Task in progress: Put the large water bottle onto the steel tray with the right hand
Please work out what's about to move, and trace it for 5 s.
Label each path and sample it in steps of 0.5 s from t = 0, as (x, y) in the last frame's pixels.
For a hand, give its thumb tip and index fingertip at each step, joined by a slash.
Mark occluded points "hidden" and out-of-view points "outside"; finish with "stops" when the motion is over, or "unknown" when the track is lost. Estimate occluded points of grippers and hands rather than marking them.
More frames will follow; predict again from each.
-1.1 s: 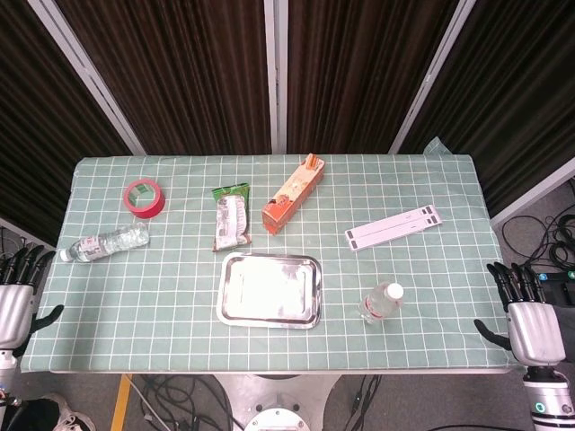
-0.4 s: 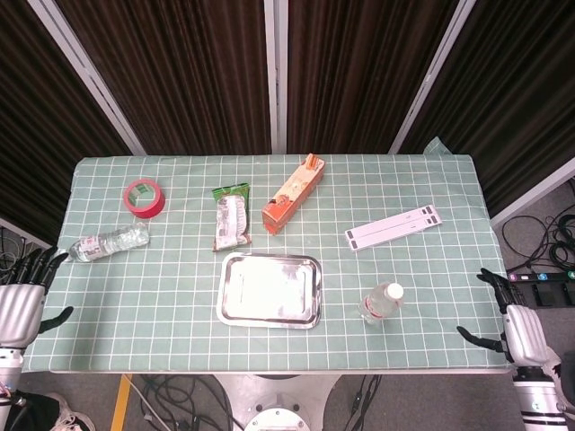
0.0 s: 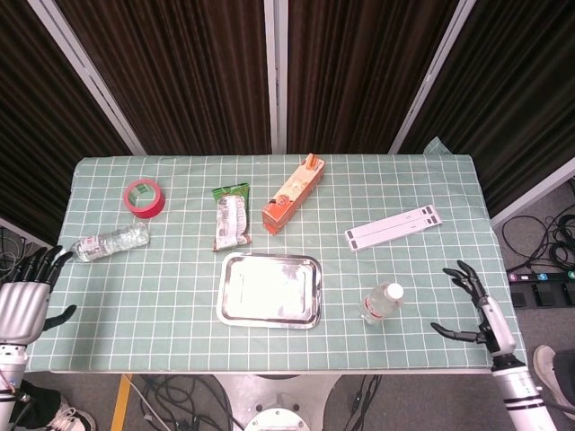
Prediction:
large clear water bottle with white cap: (381, 303) (381, 303) (378, 304) (381, 302) (395, 281) (378, 265) (365, 256) (371, 255) (349, 260) (349, 258) (332, 258)
right robot hand: (431, 324)/(443, 269) (385, 326)/(386, 274) (361, 328)/(358, 280) (359, 314)/(360, 297) (371, 293)/(373, 276) (355, 277)/(358, 260) (343, 268)/(346, 252) (348, 267)/(351, 251) (327, 274)/(329, 258) (327, 272)/(328, 255) (312, 273)/(313, 257)

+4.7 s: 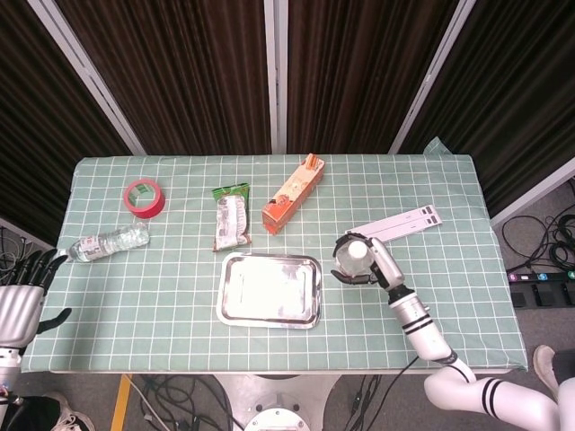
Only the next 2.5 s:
large clear water bottle with white cap: (353, 257) (318, 259) (293, 265) (285, 273) stops
right robot hand: (332, 271)/(333, 255) (298, 274)/(300, 259) (275, 281)/(277, 265) (269, 292)/(265, 264) (289, 300)/(281, 253) (315, 304)/(306, 242)

